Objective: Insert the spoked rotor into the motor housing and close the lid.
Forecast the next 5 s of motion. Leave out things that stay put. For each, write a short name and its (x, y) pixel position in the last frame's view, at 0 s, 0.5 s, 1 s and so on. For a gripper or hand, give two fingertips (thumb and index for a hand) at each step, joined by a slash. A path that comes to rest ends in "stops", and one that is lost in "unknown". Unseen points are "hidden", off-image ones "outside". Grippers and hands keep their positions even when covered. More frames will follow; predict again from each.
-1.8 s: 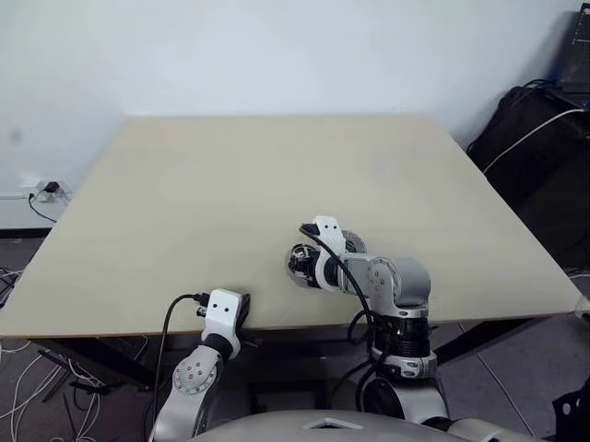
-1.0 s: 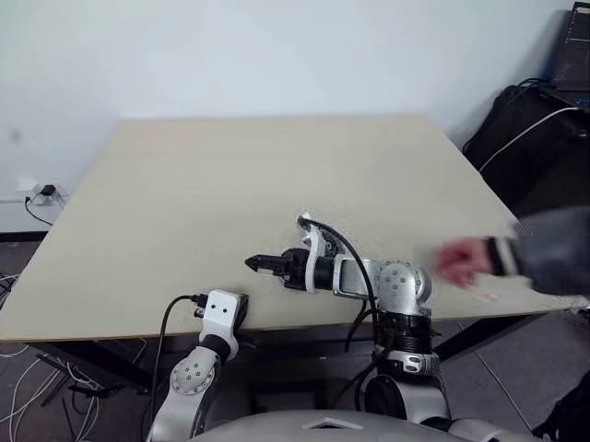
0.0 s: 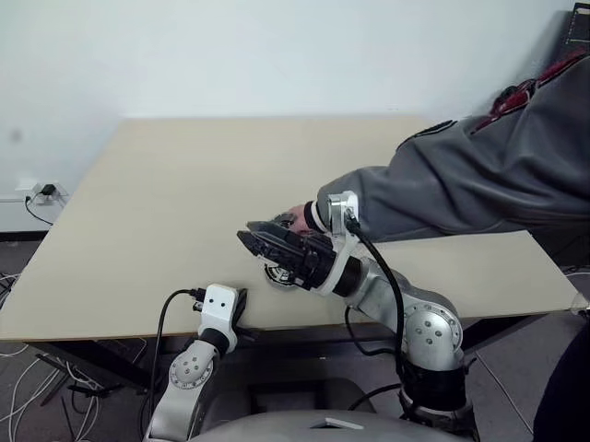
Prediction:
grey motor housing with hinged lid: (285, 251) (285, 251) (285, 251) (285, 251) (287, 251) (287, 251) (288, 252) (301, 258) (314, 264) (321, 267) (313, 262)
right gripper: (237, 234)/(247, 224) (243, 230)/(258, 217) (274, 230)/(302, 203) (299, 286)/(303, 247) (300, 281)/(297, 258) (299, 274)/(296, 264) (297, 274)/(295, 264) (296, 274)/(297, 265) (296, 274)/(300, 265) (294, 274)/(300, 266) (275, 273)/(280, 267)
human hand: (279, 238)/(274, 221) (472, 310)/(479, 329) outside outside outside outside outside outside outside outside outside

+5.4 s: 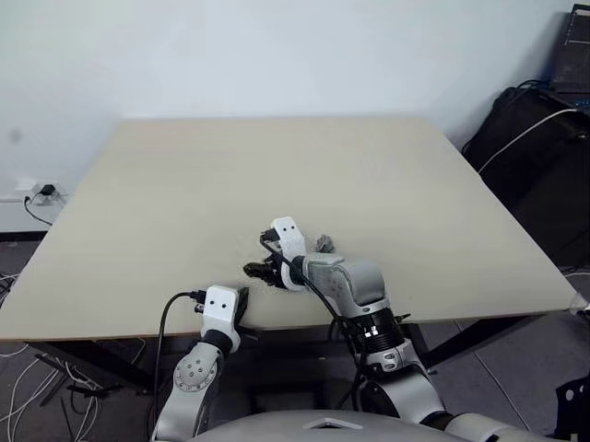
grey motor housing with hinged lid: (305, 263) (301, 264) (301, 264) (298, 265) (294, 266) stops
right gripper: (243, 269)/(248, 265) (246, 199)/(253, 198) (320, 209)/(327, 208) (320, 259)/(327, 256) (298, 251)/(306, 246) (290, 253)/(299, 244) (283, 255)/(293, 243) (275, 274)/(295, 248) (277, 274)/(298, 250) stops

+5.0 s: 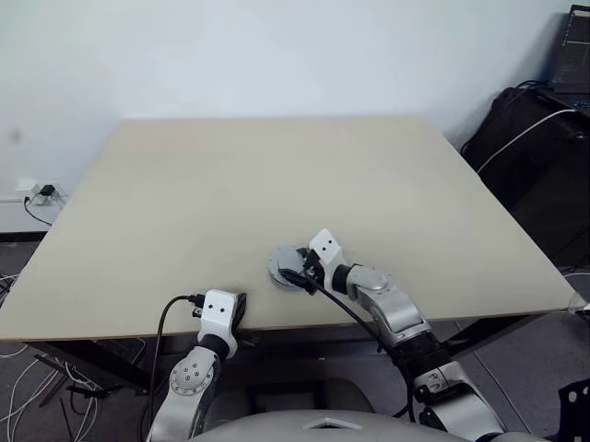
left gripper: (238, 296)/(245, 293) (238, 296)/(245, 293) (238, 296)/(245, 293) (238, 297)/(245, 294) (237, 296)/(244, 292) (240, 255)/(247, 253) (267, 252)/(273, 253) (276, 256)/(280, 259) stops
right gripper: (278, 270)/(297, 250) (276, 271)/(295, 251) (276, 272)/(295, 251) (277, 273)/(296, 252) (278, 272)/(297, 252) (278, 272)/(297, 252) (277, 274)/(296, 254) (278, 274)/(297, 254) (282, 283)/(301, 258) (294, 266)/(321, 256) (300, 260)/(306, 259)

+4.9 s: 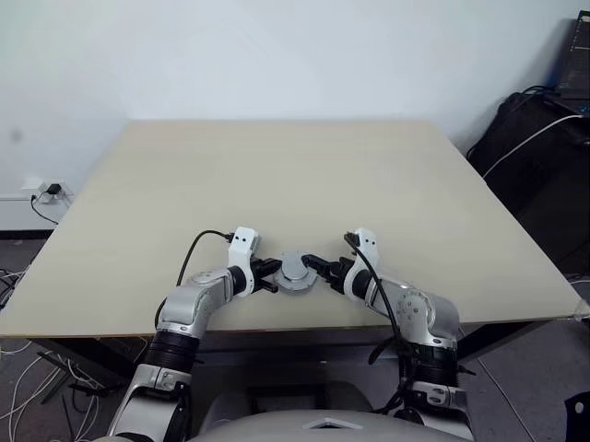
left gripper: (277, 260)/(282, 262) (277, 260)/(281, 262) (268, 258)/(274, 260) (269, 258)/(274, 260) (270, 260)/(275, 262) (270, 262)/(275, 264) (268, 264)/(273, 265) (267, 264)/(272, 265) (263, 262)/(268, 262) (231, 251)/(237, 249) (242, 268)/(245, 263)
right gripper: (301, 259)/(307, 257) (292, 264)/(301, 266) (291, 255)/(299, 276) (287, 267)/(297, 283) (288, 267)/(300, 282) (290, 263)/(301, 280) (287, 266)/(299, 282) (287, 265)/(299, 281) (287, 263)/(299, 280) (293, 258)/(302, 276) (299, 253)/(306, 272)

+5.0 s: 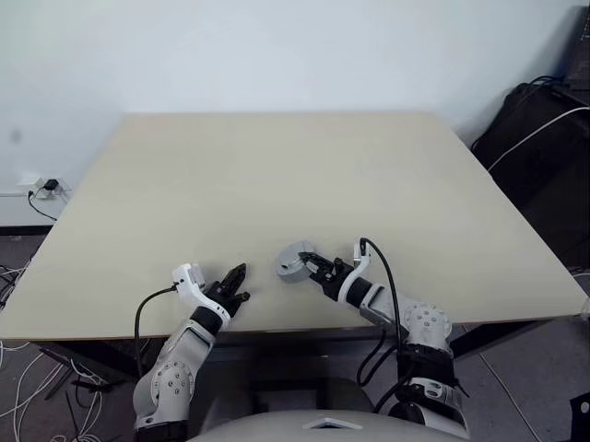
grey motor housing with hinged lid: (297, 262) (299, 243) (283, 237) (275, 244) (270, 256) (272, 262) (273, 266) (250, 256) (223, 236) (224, 225) (231, 233)
left gripper: (242, 268)/(245, 263) (250, 254)/(250, 262) (258, 245)/(256, 260) (259, 250)/(264, 268) (261, 248)/(264, 268) (263, 252)/(265, 272) (261, 255)/(263, 275) (240, 246)/(242, 265) (214, 226)/(217, 244) (204, 224)/(218, 237) (192, 246)/(224, 249)
right gripper: (299, 253)/(306, 272) (303, 235)/(306, 255) (289, 229)/(294, 250) (282, 236)/(288, 259) (276, 247)/(282, 270) (278, 252)/(284, 274) (281, 257)/(287, 276) (289, 264)/(296, 275) (289, 266)/(312, 258) (287, 268)/(315, 254) (286, 270)/(313, 258)

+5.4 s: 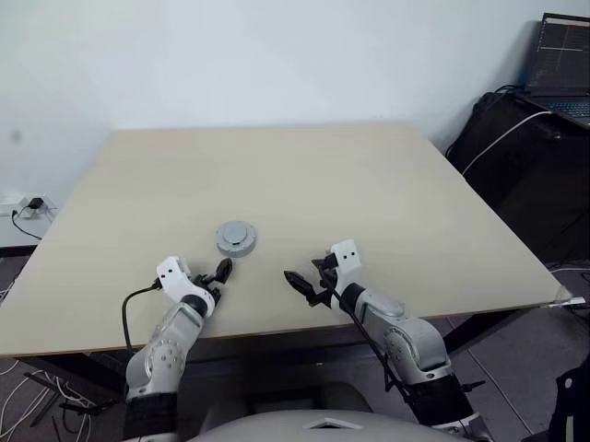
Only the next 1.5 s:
right gripper: (284, 272)/(312, 261) (332, 256)/(368, 253) (361, 247)/(402, 249) (361, 246)/(401, 250)

